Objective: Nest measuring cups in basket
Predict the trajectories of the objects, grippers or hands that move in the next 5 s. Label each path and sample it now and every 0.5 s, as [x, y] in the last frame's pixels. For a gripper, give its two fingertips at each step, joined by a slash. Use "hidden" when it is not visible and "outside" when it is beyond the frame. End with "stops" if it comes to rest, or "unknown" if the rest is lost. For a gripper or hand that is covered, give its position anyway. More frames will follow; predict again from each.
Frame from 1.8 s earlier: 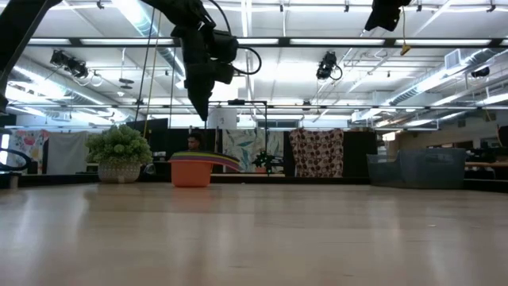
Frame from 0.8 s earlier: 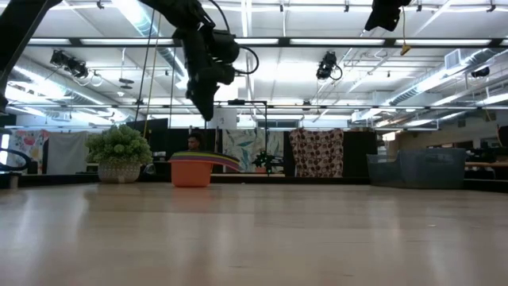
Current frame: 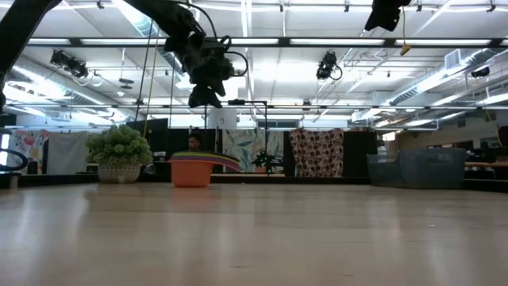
robot's left gripper: [221, 107]/[224, 96] [213, 117]/[219, 110] [202, 121]/[210, 115] [199, 123]/[207, 113] [194, 134]/[198, 125] [197, 142]/[198, 133] [194, 155]/[197, 147] [191, 159]/[194, 153] [190, 160]/[194, 154] [193, 160]/[195, 153] [194, 164]/[194, 158]

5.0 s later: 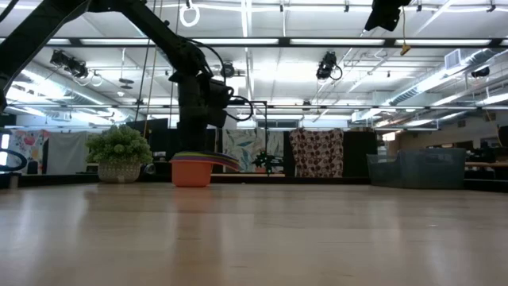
robot's left gripper: [193, 164]/[194, 158] [195, 164]/[195, 159] [195, 164]/[195, 159] [197, 165]/[197, 160] [196, 168]/[196, 163] [196, 167]/[196, 164] [196, 166]/[197, 165] [195, 168]/[196, 167] [201, 167]/[201, 167] [209, 165]/[210, 165] [224, 131]/[224, 131]

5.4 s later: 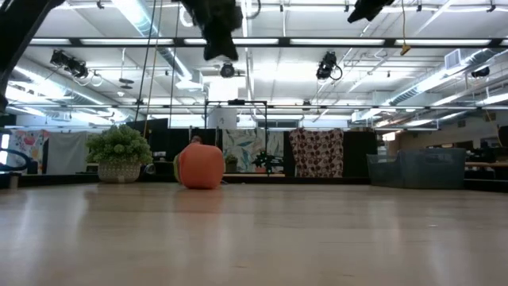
robot's left gripper: [236, 63]/[236, 62] [204, 32]/[204, 32] [163, 58]/[163, 57] [161, 85]/[161, 85] [163, 85]/[163, 85] [162, 127]/[163, 127] [162, 161]/[162, 160] [174, 173]/[174, 173] [178, 174]/[178, 174] [184, 172]/[184, 171] [185, 169]/[186, 168]
robot's right gripper: [349, 21]/[348, 22] [327, 6]/[327, 7] [309, 43]/[309, 44] [274, 71]/[274, 71] [265, 93]/[266, 95] [261, 89]/[262, 95] [242, 127]/[245, 133] [232, 149]/[237, 156] [230, 154]/[236, 162] [225, 162]/[233, 171] [211, 173]/[218, 183]

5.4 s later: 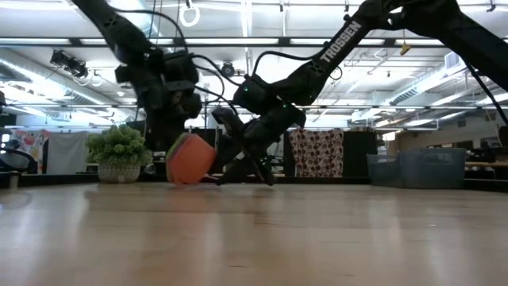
stack of nested orange, purple and green measuring cups: [190, 159] [187, 161] [190, 162] [198, 164] [196, 161] [203, 163] [213, 164] [208, 169] stops
robot's left gripper: [187, 157]/[187, 156] [189, 152]/[189, 151] [192, 158]/[192, 158] [192, 158]/[192, 158] [199, 155]/[200, 155] [204, 159]/[204, 159] [215, 161]/[216, 161] [214, 162]/[214, 162] [216, 134]/[216, 133] [188, 124]/[188, 123] [184, 124]/[184, 124]
robot's right gripper: [210, 174]/[218, 183] [209, 173]/[216, 182] [212, 175]/[219, 184] [222, 175]/[228, 185] [223, 180]/[230, 188] [219, 176]/[225, 186] [228, 184]/[234, 193] [247, 185]/[251, 193] [286, 179]/[290, 184] [271, 151]/[273, 155] [237, 119]/[238, 120]

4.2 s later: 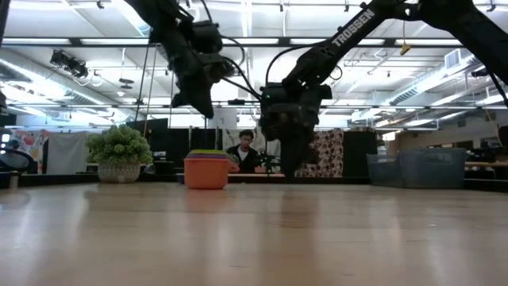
robot's left gripper: [211, 120]/[211, 120] [183, 125]/[183, 125] [179, 126]/[180, 125] [185, 127]/[186, 126] [189, 125]/[192, 123] [192, 124]/[196, 119] [194, 120]/[200, 114] [195, 119]/[200, 113] [197, 114]/[201, 107] [183, 112]/[187, 104] [168, 127]/[171, 123]
robot's right gripper: [284, 171]/[288, 177] [256, 135]/[258, 138] [234, 122]/[236, 123] [234, 121]/[237, 122] [244, 108]/[246, 108] [248, 104]/[249, 106] [248, 106]/[248, 109] [249, 105]/[249, 109] [261, 129]/[262, 133] [275, 140]/[277, 142] [288, 133]/[291, 136]

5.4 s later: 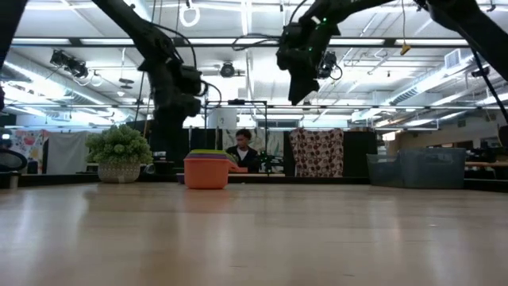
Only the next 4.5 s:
small purple measuring cup: [190, 179] [190, 179] [190, 179] [190, 179] [190, 179] [190, 179] [186, 177] [183, 153] [188, 127] [215, 119]
robot's left gripper: [174, 150]/[178, 147] [182, 165]/[184, 164] [181, 172]/[183, 172] [182, 176]/[182, 176] [183, 184]/[183, 185] [183, 185]/[183, 185] [178, 186]/[178, 186] [179, 154]/[179, 153] [184, 120]/[184, 119] [215, 123]/[215, 123]
robot's right gripper: [289, 100]/[292, 104] [288, 93]/[291, 98] [288, 93]/[292, 98] [288, 93]/[292, 98] [288, 93]/[292, 98] [288, 94]/[292, 98] [288, 94]/[292, 98] [295, 97]/[299, 101] [309, 102]/[313, 106] [314, 103]/[317, 107]

